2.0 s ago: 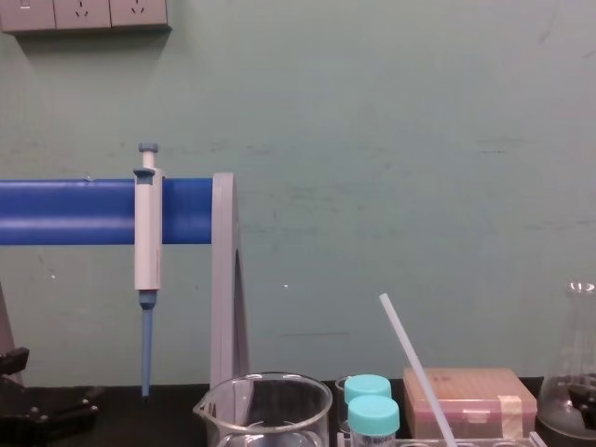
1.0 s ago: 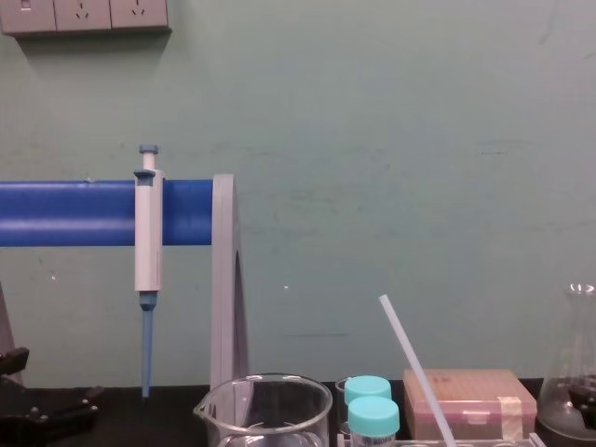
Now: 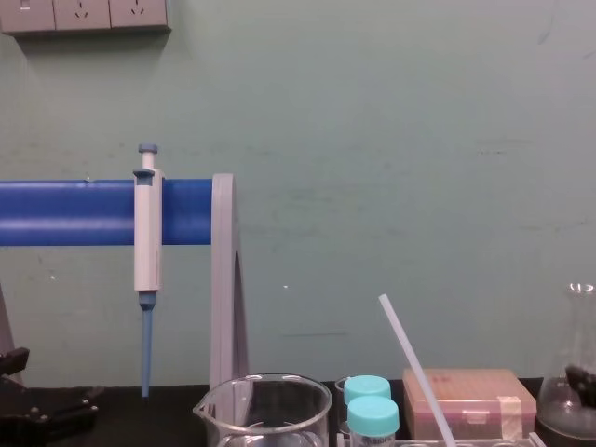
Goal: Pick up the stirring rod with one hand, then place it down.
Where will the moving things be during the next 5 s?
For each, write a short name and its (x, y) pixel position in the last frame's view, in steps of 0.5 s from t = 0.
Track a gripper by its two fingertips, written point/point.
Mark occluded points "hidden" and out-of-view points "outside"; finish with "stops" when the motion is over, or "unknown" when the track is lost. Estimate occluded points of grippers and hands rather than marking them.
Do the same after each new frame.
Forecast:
translucent white stirring rod: (434, 404) (434, 404) (434, 404) (434, 404) (434, 404) (434, 404) (439, 388) (444, 373) (459, 339) (488, 279) (517, 220)
right black gripper: (569, 374)/(594, 363) (462, 303)/(524, 278) (388, 310)/(445, 288) (369, 332)/(427, 312) (367, 338)/(414, 322) (375, 334)/(406, 323) (385, 314)/(409, 305) (395, 293)/(411, 287) (416, 256)/(427, 252) (453, 194)/(465, 190) (489, 132)/(502, 127)

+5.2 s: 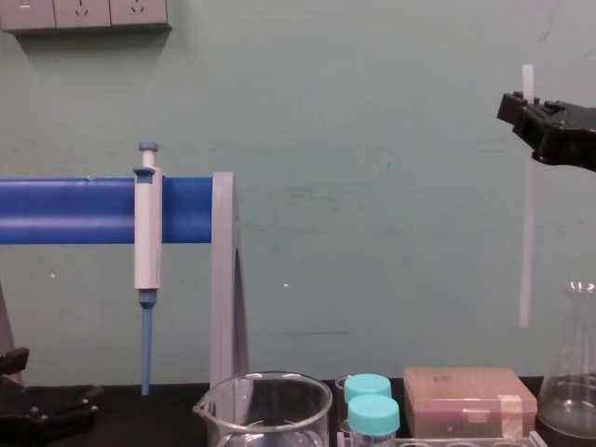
translucent white stirring rod: (529, 196) (525, 203) (521, 211) (520, 219) (519, 226) (518, 233) (480, 276) (460, 312) (452, 331) (454, 359) (458, 377)
right black gripper: (504, 107)/(517, 102) (499, 115)/(512, 110) (495, 122)/(507, 117) (492, 129)/(504, 124) (490, 136)/(502, 132) (487, 142)/(500, 139) (446, 183)/(458, 179) (423, 220)/(435, 216) (413, 241)/(425, 237) (415, 273)/(426, 269) (420, 291)/(432, 287)

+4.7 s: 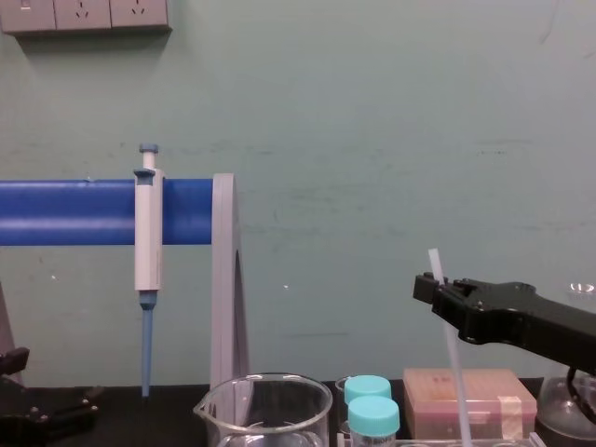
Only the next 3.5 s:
translucent white stirring rod: (457, 372) (458, 380) (459, 386) (456, 393) (443, 401) (443, 406) stops
right black gripper: (418, 287)/(429, 283) (422, 293)/(433, 290) (421, 300)/(433, 296) (419, 305)/(432, 301) (406, 305)/(436, 297) (422, 297)/(474, 285) (530, 274)/(594, 259) (550, 343)/(594, 331)

